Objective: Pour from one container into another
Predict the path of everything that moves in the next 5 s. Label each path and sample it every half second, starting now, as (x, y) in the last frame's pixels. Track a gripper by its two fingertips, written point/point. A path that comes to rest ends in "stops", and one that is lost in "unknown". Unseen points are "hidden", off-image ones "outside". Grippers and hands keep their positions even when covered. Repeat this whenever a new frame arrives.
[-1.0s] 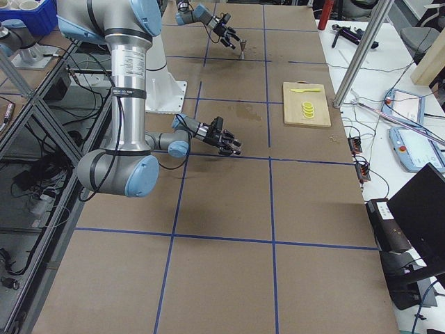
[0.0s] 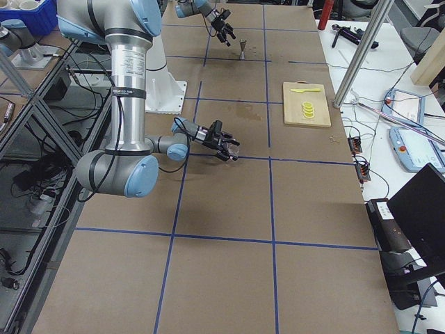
robot's left gripper: (232, 44)/(227, 50) (231, 43)/(226, 49) (230, 41)/(224, 47) (229, 40)/(224, 46) (228, 40)/(222, 45) (226, 37)/(219, 41) (235, 18)/(228, 22) (250, 6)/(243, 13) (255, 9)/(247, 15) (265, 9)/(257, 16) outside/(271, 4)
robot's right gripper: (240, 147)/(238, 159) (239, 146)/(237, 160) (239, 148)/(237, 162) (235, 147)/(233, 161) (222, 147)/(221, 161) (211, 140)/(211, 154) (210, 138)/(210, 152) (216, 134)/(216, 149) (230, 133)/(230, 149) (241, 143)/(246, 160) (243, 156)/(250, 174)

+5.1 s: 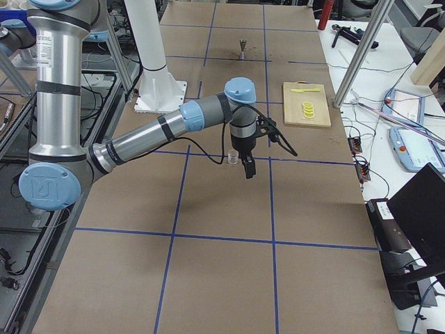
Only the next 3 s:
robot's left gripper: outside/(270, 3) outside/(259, 2) (255, 1)/(253, 6) stops
robot's right gripper: (242, 160)/(249, 178) (238, 164)/(243, 184) (243, 170)/(245, 191) (241, 183)/(240, 206) (243, 201)/(242, 225) (244, 206)/(243, 231) (246, 214)/(245, 239)

